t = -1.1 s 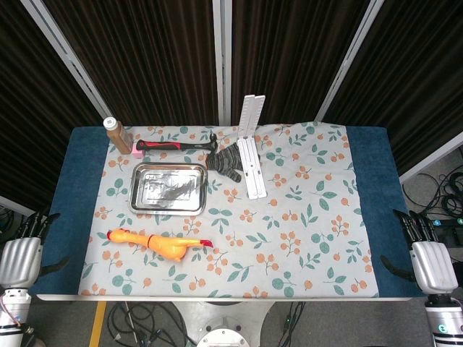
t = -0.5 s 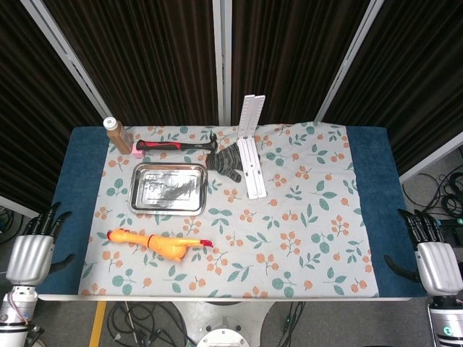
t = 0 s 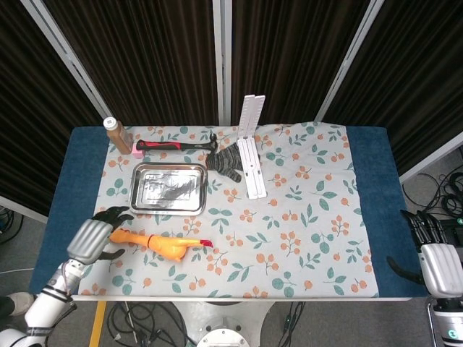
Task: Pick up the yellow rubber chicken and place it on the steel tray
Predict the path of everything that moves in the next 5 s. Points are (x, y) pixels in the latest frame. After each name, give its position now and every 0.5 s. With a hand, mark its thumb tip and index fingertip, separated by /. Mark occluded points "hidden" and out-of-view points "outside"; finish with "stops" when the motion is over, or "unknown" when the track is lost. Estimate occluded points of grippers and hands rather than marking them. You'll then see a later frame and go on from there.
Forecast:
yellow rubber chicken: (160, 244) (160, 244) (161, 245) (162, 241) (166, 232) (184, 231) (198, 218) (202, 213) stops
left robot hand: (124, 250)/(134, 218) (136, 247)/(145, 222) (138, 246)/(144, 230) (139, 245)/(141, 234) (144, 244)/(143, 235) (157, 239)/(158, 229) (173, 226)/(175, 216) (176, 220)/(178, 210) stops
right robot hand: (387, 257)/(401, 210) (387, 257)/(401, 210) (386, 257)/(400, 210) (383, 257)/(396, 210) (369, 257)/(375, 209) (316, 253)/(305, 203) (267, 239)/(243, 191) (237, 228)/(209, 185) (231, 225)/(213, 195) (229, 226)/(212, 199) (231, 227)/(211, 194)

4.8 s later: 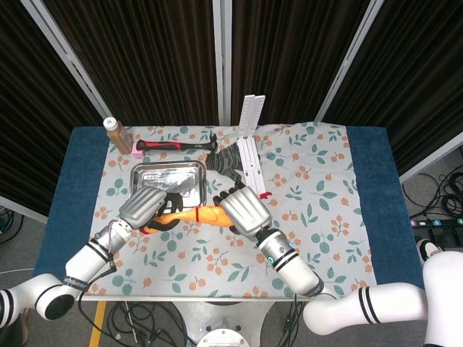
yellow rubber chicken: (205, 215) (204, 212) (205, 216) (205, 220) (201, 214) (185, 202) (174, 188) (168, 183) (163, 187) stops
left robot hand: (179, 220)/(181, 210) (179, 219)/(180, 210) (179, 219)/(180, 210) (179, 220)/(180, 211) (175, 219)/(177, 210) (159, 211)/(159, 202) (152, 199)/(151, 190) (147, 195)/(146, 184) (145, 199)/(143, 171) (120, 217)/(116, 176) (81, 242)/(72, 198)
right robot hand: (230, 227)/(214, 200) (232, 228)/(206, 185) (228, 229)/(209, 199) (226, 236)/(210, 209) (231, 230)/(208, 188) (257, 220)/(235, 171) (288, 217)/(273, 165) (306, 216)/(295, 163) (315, 216)/(307, 162) (338, 228)/(339, 176) (370, 247)/(382, 199)

